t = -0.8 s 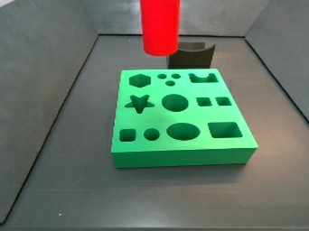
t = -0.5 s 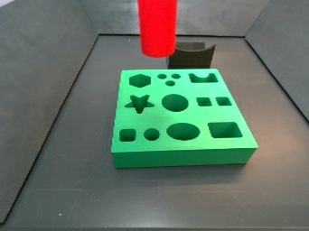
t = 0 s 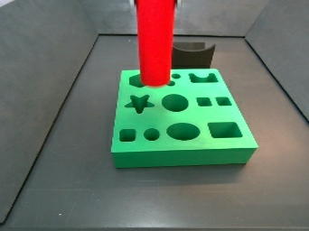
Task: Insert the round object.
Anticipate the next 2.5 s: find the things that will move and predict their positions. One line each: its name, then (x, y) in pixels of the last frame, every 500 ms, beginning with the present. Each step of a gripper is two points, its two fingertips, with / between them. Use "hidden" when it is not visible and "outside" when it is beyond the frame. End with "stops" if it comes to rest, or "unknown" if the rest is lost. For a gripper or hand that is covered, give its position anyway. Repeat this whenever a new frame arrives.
red cylinder peg: (155, 37) (165, 59) (175, 65) (182, 70) (180, 77) (179, 81)
gripper: (169, 5)/(141, 6) (177, 44)/(153, 43) (188, 47)/(164, 46) (197, 58)/(174, 57) (193, 66)/(171, 64) (190, 72)/(169, 70)

